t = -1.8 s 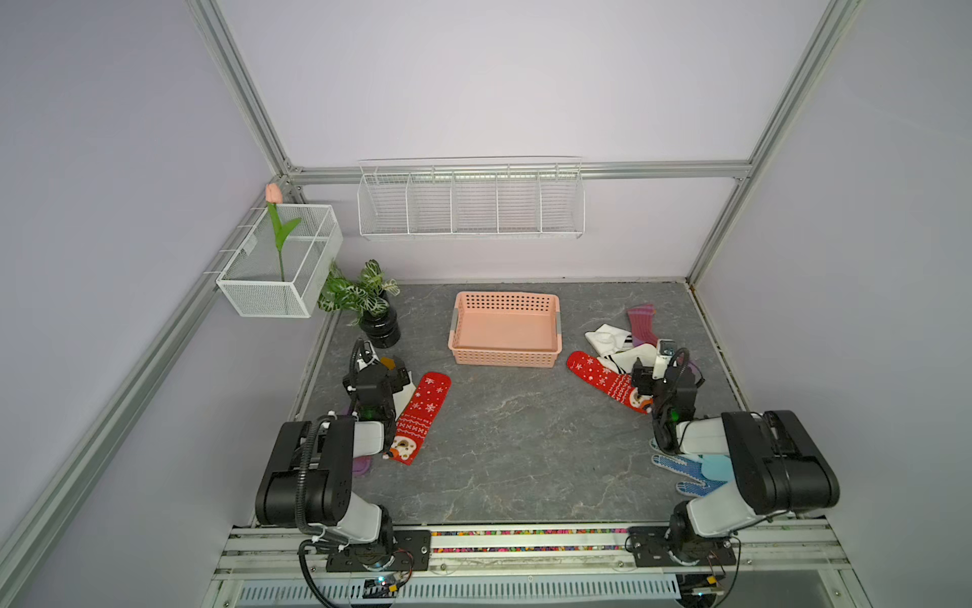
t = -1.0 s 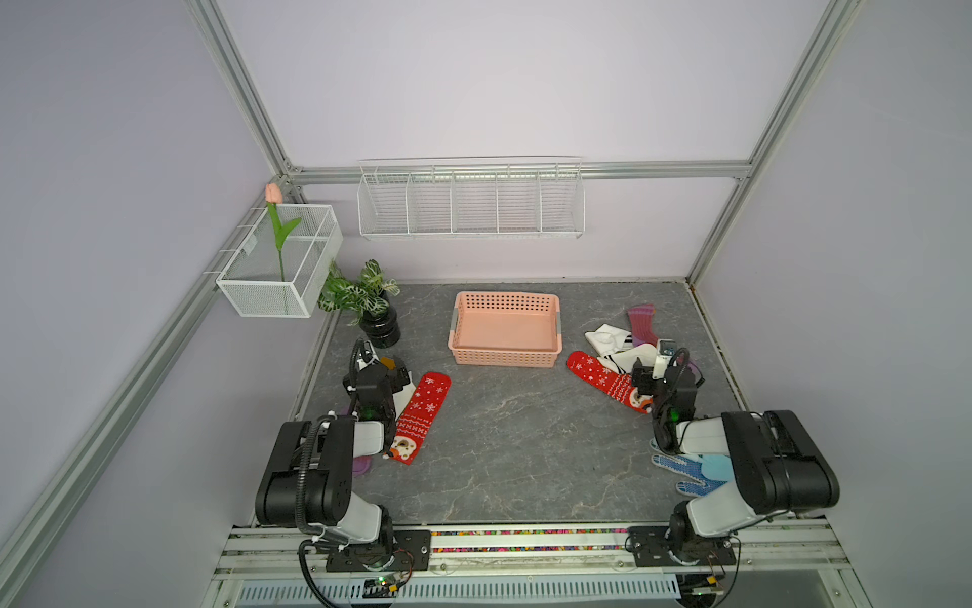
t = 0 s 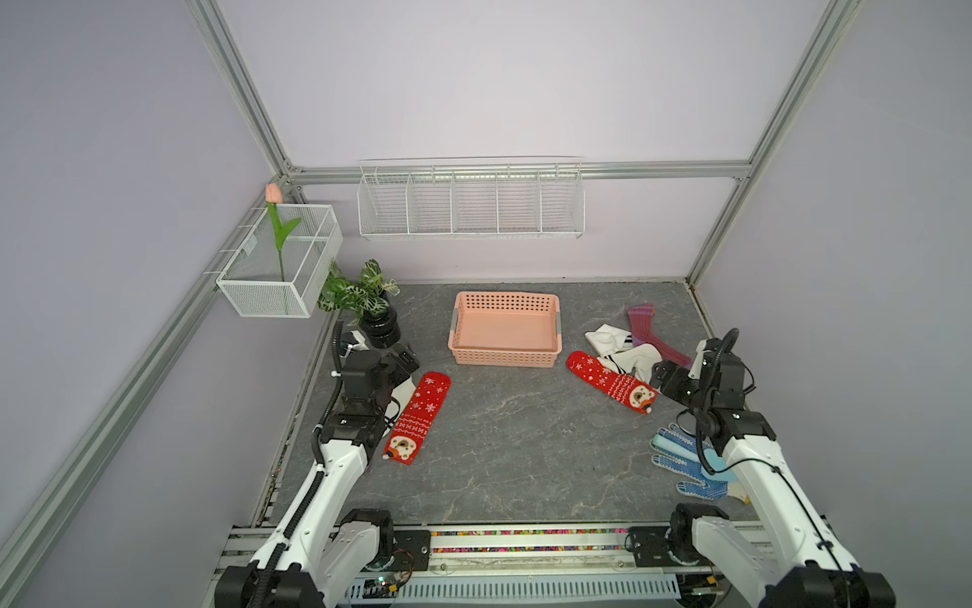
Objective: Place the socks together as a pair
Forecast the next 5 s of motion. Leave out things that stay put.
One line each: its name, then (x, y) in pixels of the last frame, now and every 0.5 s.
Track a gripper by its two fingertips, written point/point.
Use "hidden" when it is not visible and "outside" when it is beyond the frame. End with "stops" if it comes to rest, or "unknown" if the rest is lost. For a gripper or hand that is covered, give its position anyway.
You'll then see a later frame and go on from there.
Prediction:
red Christmas sock: (612, 383) (612, 383) (612, 383) (611, 382) (614, 382) (633, 380) (582, 402) (508, 405) (525, 425) (541, 435) (541, 435)
robot's left gripper: (378, 365)/(408, 343) (443, 385)/(472, 371) (453, 396)/(481, 386) (457, 397)/(485, 386) (454, 399)/(483, 388) (443, 393)/(474, 379) (417, 394)/(449, 376) (381, 403)/(411, 378) (384, 414)/(414, 389) (374, 435)/(405, 409) (389, 452)/(411, 431)
robot's right gripper: (654, 367)/(687, 384) (644, 395)/(660, 406) (646, 396)/(659, 405) (645, 399)/(652, 404) (649, 396)/(650, 397) (652, 371)/(653, 372) (598, 392)/(599, 392) (524, 386)/(526, 385) (583, 433)/(587, 433) (592, 418)/(613, 419) (595, 411)/(616, 413)

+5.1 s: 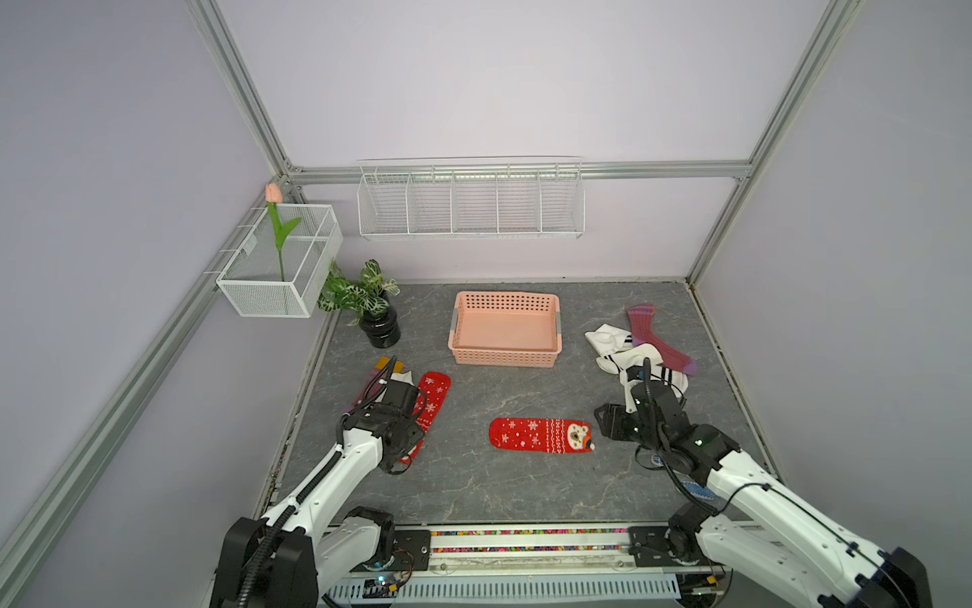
red Christmas sock: (419, 416) (419, 416) (422, 413) (431, 411) (447, 406) (451, 404) (452, 408) (462, 406) (507, 396) (533, 401) (533, 401)
robot's left gripper: (390, 457)/(412, 436) (395, 466)/(409, 450) (408, 456)/(412, 451) (425, 444)/(426, 443) (439, 429)/(440, 428) (440, 426)/(440, 425) (439, 425)/(439, 424) (430, 431)/(440, 396) (423, 420)/(445, 390) (433, 415)/(457, 391) (452, 396)/(476, 377)
robot's right gripper: (595, 412)/(616, 414) (596, 410)/(616, 412) (595, 408)/(615, 411) (550, 414)/(569, 414) (480, 423)/(499, 428) (443, 409)/(459, 420) (443, 416)/(457, 429) (456, 410)/(456, 411) (507, 394)/(510, 395) (574, 384)/(585, 386) (563, 432)/(577, 440)

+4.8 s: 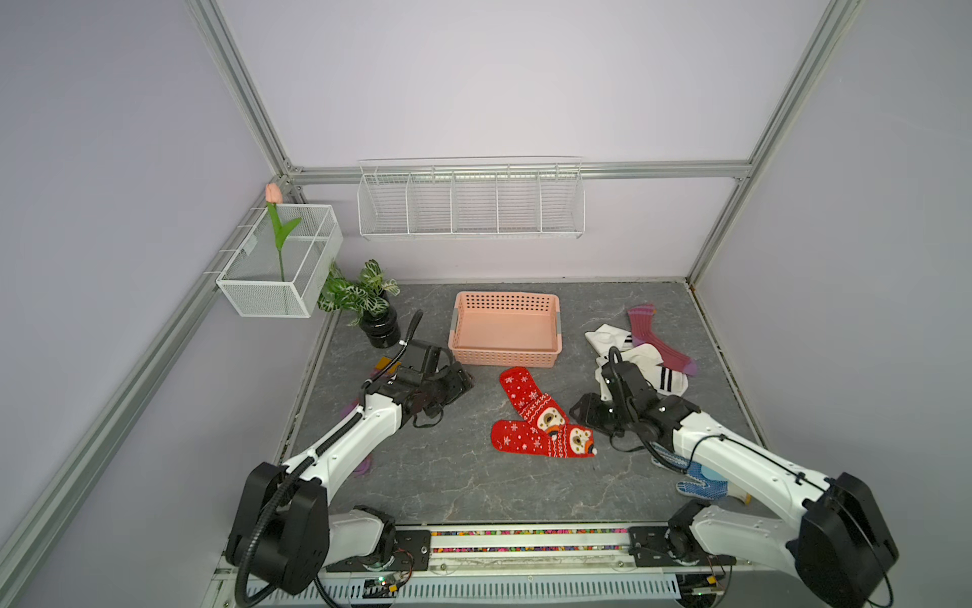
red Christmas sock: (533, 401) (533, 401) (533, 401) (533, 401) (530, 400) (510, 397) (487, 407) (490, 426) (503, 426) stops
robot's left gripper: (449, 398)/(474, 379) (453, 397)/(477, 378) (453, 399)/(477, 380) (454, 399)/(477, 379) (454, 400)/(477, 380) (438, 401)/(463, 381) (413, 400)/(436, 376) (427, 414)/(447, 394) (449, 432)/(468, 420) (461, 430)/(479, 423) (469, 424)/(484, 421)
robot's right gripper: (570, 413)/(585, 419) (550, 419)/(562, 428) (557, 420)/(568, 430) (552, 420)/(562, 429) (556, 422)/(559, 425) (521, 394)/(522, 395) (476, 388)/(477, 388) (517, 415)/(518, 415) (521, 416)/(523, 416) stops

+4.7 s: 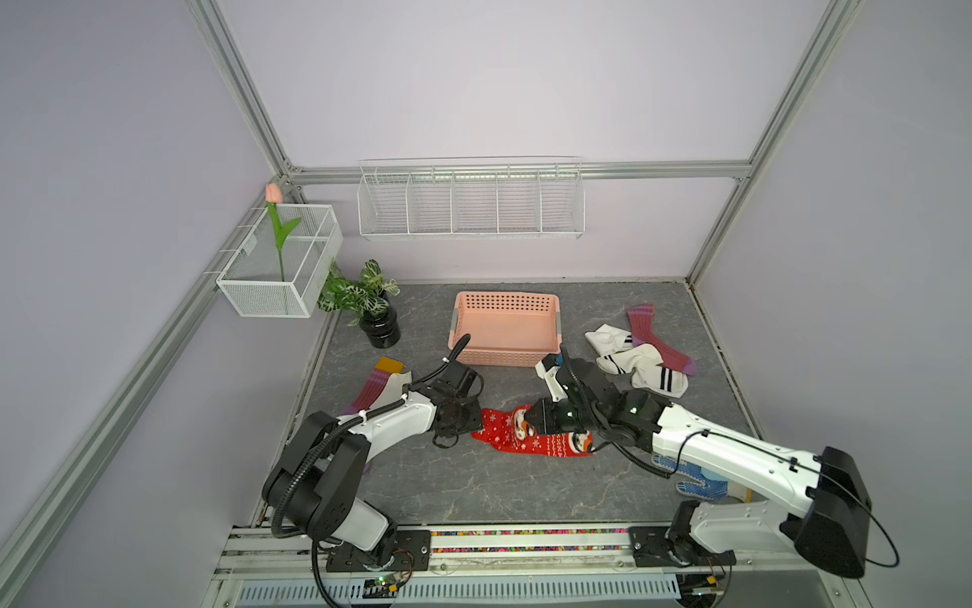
red Christmas sock: (506, 427) (510, 428) (515, 428) (524, 429) (532, 430) (537, 433) (541, 433) (544, 435) stops
robot's left gripper: (465, 427)/(482, 422) (475, 425)/(486, 424) (479, 427)/(480, 427) (488, 424)/(489, 424) (493, 434)/(494, 434) (493, 435)/(494, 435) (495, 436)/(496, 436) (498, 434)/(499, 434) (497, 438)/(499, 437) (486, 443)/(505, 437) (489, 447)/(508, 441)
robot's right gripper: (525, 417)/(526, 417) (526, 417)/(527, 417) (529, 416)/(530, 416) (547, 408)/(548, 408) (559, 417)/(561, 417) (565, 420)/(566, 420) (575, 421)/(577, 421) (583, 425)/(585, 426) (590, 436)/(597, 437) (589, 436)/(612, 439) (583, 436)/(604, 441)

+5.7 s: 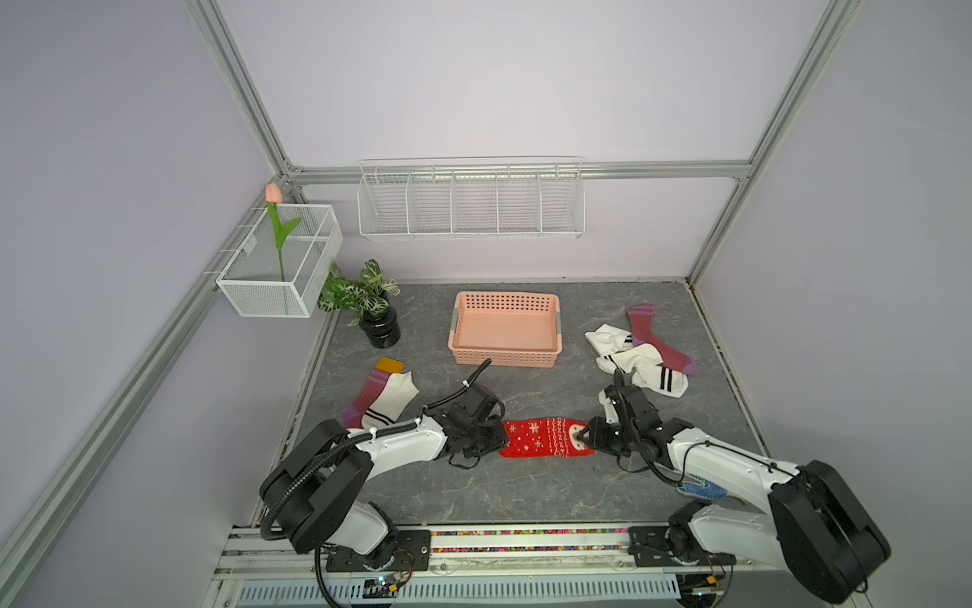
red Christmas sock: (547, 438) (544, 440) (544, 413) (526, 361) (508, 327) (506, 327) stops
red Christmas sock: (547, 436) (544, 439) (544, 411) (526, 360) (508, 325) (506, 326) stops
robot's left gripper: (499, 445)/(508, 441) (500, 446)/(501, 445) (505, 413)/(506, 413) (486, 348)/(487, 347) (477, 315)/(478, 314) (472, 320)/(473, 320) (474, 322)/(475, 322) (463, 316)/(487, 316) (447, 316)/(474, 313) (392, 370)/(411, 361) (401, 384)/(415, 378)
robot's right gripper: (579, 437)/(590, 440) (585, 441)/(586, 441) (580, 410)/(581, 410) (562, 350)/(563, 350) (539, 319)/(541, 319) (536, 323)/(537, 323) (535, 321)/(539, 322) (531, 321)/(545, 320) (560, 311)/(577, 311) (606, 368)/(628, 369) (609, 377)/(630, 379)

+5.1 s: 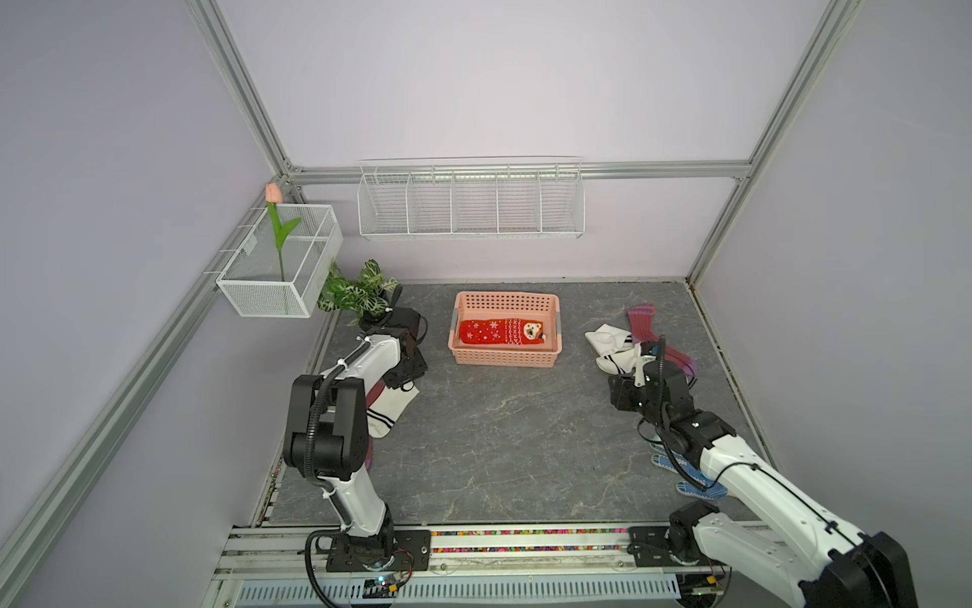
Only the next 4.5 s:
white sock with black stripes: (390, 404) (390, 404) (392, 404) (395, 403) (418, 405) (462, 407) (521, 429) (537, 435) stops
robot's left gripper: (401, 381)/(414, 375) (407, 377)/(419, 372) (407, 382)/(418, 378) (415, 381)/(417, 381) (423, 377)/(424, 376) (464, 375)/(465, 375) (543, 409)/(547, 410) (554, 388)/(585, 392) (493, 419)/(522, 416) (488, 441)/(509, 437)
robot's right gripper: (609, 378)/(630, 380) (611, 380)/(632, 382) (612, 381)/(633, 383) (613, 382)/(634, 384) (617, 383)/(638, 386) (623, 384)/(644, 388) (639, 387)/(662, 393) (646, 393)/(672, 400) (622, 376)/(646, 385) (612, 367)/(633, 380)

